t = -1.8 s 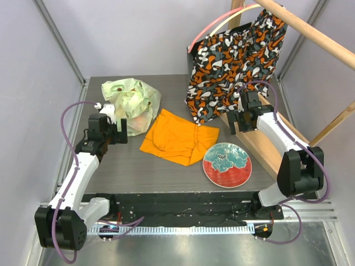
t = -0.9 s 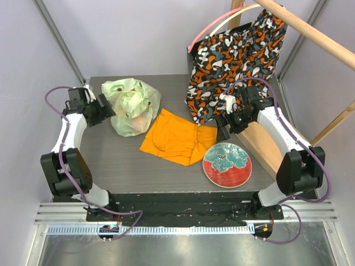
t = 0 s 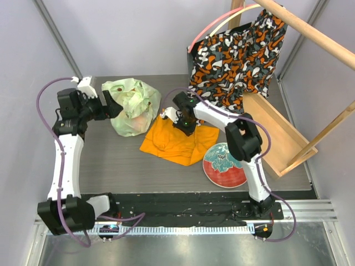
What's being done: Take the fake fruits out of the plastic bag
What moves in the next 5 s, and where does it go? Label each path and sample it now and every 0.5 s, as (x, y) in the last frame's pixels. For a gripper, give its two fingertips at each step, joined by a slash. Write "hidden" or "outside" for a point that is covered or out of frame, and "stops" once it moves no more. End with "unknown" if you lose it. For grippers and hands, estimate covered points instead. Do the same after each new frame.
orange cloth: (178, 139) (178, 111) (180, 107) stops
red and teal plate: (227, 165) (227, 165) (227, 165) (227, 165) (226, 164) (227, 162) (213, 161) (202, 160) stops
robot's left gripper: (106, 108)/(122, 107) (104, 113)/(120, 112) (106, 114)/(122, 111) (111, 117)/(127, 116) (128, 127)/(140, 129) (126, 129)/(140, 132) (122, 129)/(136, 132) (113, 122)/(130, 123) (94, 77)/(114, 78) (99, 76)/(115, 86) (105, 89)/(110, 92)
robot's right gripper: (188, 135)/(188, 134) (189, 98)/(189, 98) (191, 94)/(195, 89) (216, 152)/(222, 141) (222, 157)/(224, 148) (214, 160)/(215, 153) (196, 164)/(197, 157) (176, 161)/(176, 152) (147, 113)/(155, 103) (132, 114)/(141, 113) (126, 98)/(131, 97)

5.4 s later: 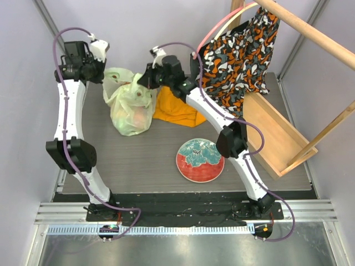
light green plastic bag: (130, 101) (126, 108) (124, 119) (122, 105) (127, 110) (130, 117) (128, 117) (127, 117) (126, 122) (127, 125) (126, 128)
robot's left gripper: (102, 76)/(103, 76) (76, 77)/(77, 77) (92, 96)/(92, 96) (74, 68)/(75, 68) (97, 147)/(98, 147) (97, 143)/(97, 143) (97, 145)/(98, 145) (97, 148)/(97, 148) (103, 145)/(104, 146) (105, 151)/(106, 151) (107, 148)/(108, 148)
robot's right gripper: (139, 82)/(139, 82) (146, 76)/(146, 76) (139, 73)/(139, 73) (141, 61)/(141, 61) (166, 136)/(166, 135) (163, 119)/(167, 109) (147, 139)/(147, 136) (139, 122)/(140, 120) (143, 129)/(144, 127) (137, 132)/(139, 128) (134, 131)/(135, 129)

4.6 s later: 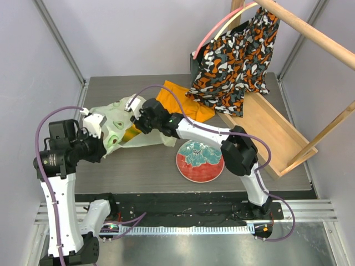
light green plastic bag: (128, 125) (125, 129) (122, 129) (118, 129) (116, 129) (117, 133) (120, 135) (124, 136) (127, 136) stops
yellow fake mango: (136, 129) hidden (130, 135) (128, 134) (126, 134) (133, 138) (136, 142) (172, 144) (197, 146) (202, 149) (203, 148)
robot's left gripper: (105, 151)/(106, 151) (107, 149)/(108, 149) (109, 157)/(109, 157) (108, 156)/(108, 156) (106, 154)/(107, 154) (107, 157)/(108, 157) (110, 154)/(111, 155) (111, 137)/(112, 138) (112, 133)/(112, 134) (110, 137)/(111, 137) (112, 138)/(112, 138)
robot's right gripper: (136, 128)/(138, 124) (136, 137)/(137, 135) (137, 145)/(143, 133) (132, 138)/(139, 123) (133, 140)/(139, 128) (143, 144)/(145, 137) (144, 146)/(146, 138) (179, 142)/(179, 132) (212, 152)/(214, 145) (210, 156)/(216, 140) (170, 137)/(172, 115)

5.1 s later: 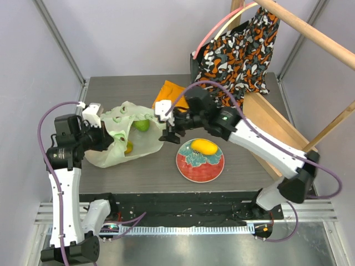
light green plastic bag: (128, 136) (128, 133) (132, 133) (138, 136) (139, 135) (141, 134) (140, 134) (137, 131) (138, 129) (136, 129) (135, 130)
robot's left gripper: (112, 139)/(113, 139) (111, 140)/(112, 140) (115, 147)/(116, 148) (117, 151)/(117, 151) (118, 152)/(119, 153) (118, 152)/(119, 152) (119, 149)/(120, 149) (117, 150)/(117, 150) (118, 151)/(118, 151) (118, 147)/(119, 148) (109, 151)/(110, 151)
robot's right gripper: (159, 139)/(160, 123) (152, 130)/(157, 120) (157, 148)/(160, 138) (150, 142)/(157, 127) (150, 135)/(157, 122) (152, 128)/(152, 126) (150, 131)/(155, 120) (151, 132)/(157, 116) (151, 125)/(152, 124) (153, 122)/(154, 120) (146, 134)/(147, 131)

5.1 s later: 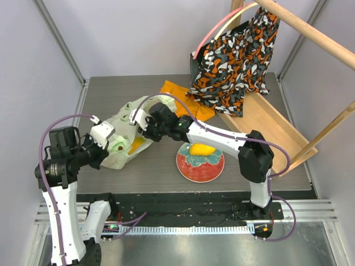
light green plastic bag: (135, 130) (133, 133) (132, 136) (132, 137) (132, 136) (130, 137) (128, 140) (129, 141) (132, 146) (136, 157) (139, 166)
robot's left gripper: (108, 153)/(109, 153) (107, 159)/(107, 159) (105, 160)/(106, 161) (105, 161)/(105, 161) (107, 162)/(107, 162) (106, 160)/(107, 160) (105, 157)/(105, 157) (107, 158)/(107, 159) (103, 152)/(103, 152) (92, 139)/(93, 139) (101, 156)/(101, 156)
robot's right gripper: (145, 137)/(146, 134) (144, 152)/(145, 149) (137, 148)/(138, 143) (138, 155)/(139, 145) (141, 151)/(141, 148) (132, 154)/(131, 143) (124, 155)/(124, 154) (144, 155)/(144, 155) (151, 158)/(151, 158) (153, 159)/(153, 158) (162, 154)/(163, 153)

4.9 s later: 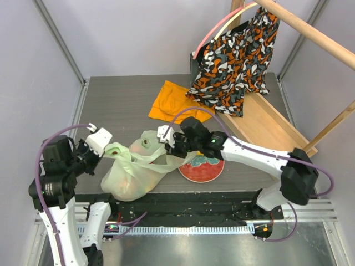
light green plastic bag: (140, 167) (138, 163) (138, 152) (138, 152) (138, 152) (141, 141) (144, 131) (142, 125) stops
robot's left gripper: (101, 153)/(101, 154) (102, 158)/(103, 159) (103, 167)/(104, 168) (105, 168)/(106, 168) (106, 168)/(107, 168) (97, 109)/(97, 109) (100, 126)/(100, 127) (111, 156)/(111, 156) (112, 151)/(113, 151) (112, 155)/(113, 155) (111, 156)/(112, 156)
robot's right gripper: (167, 153)/(167, 152) (151, 148)/(151, 144) (137, 117)/(141, 110) (144, 111)/(148, 100) (162, 114)/(165, 106) (160, 68)/(160, 68) (173, 84)/(173, 84) (176, 137)/(181, 130) (144, 141)/(145, 137) (138, 136)/(139, 133) (144, 141)/(145, 139)

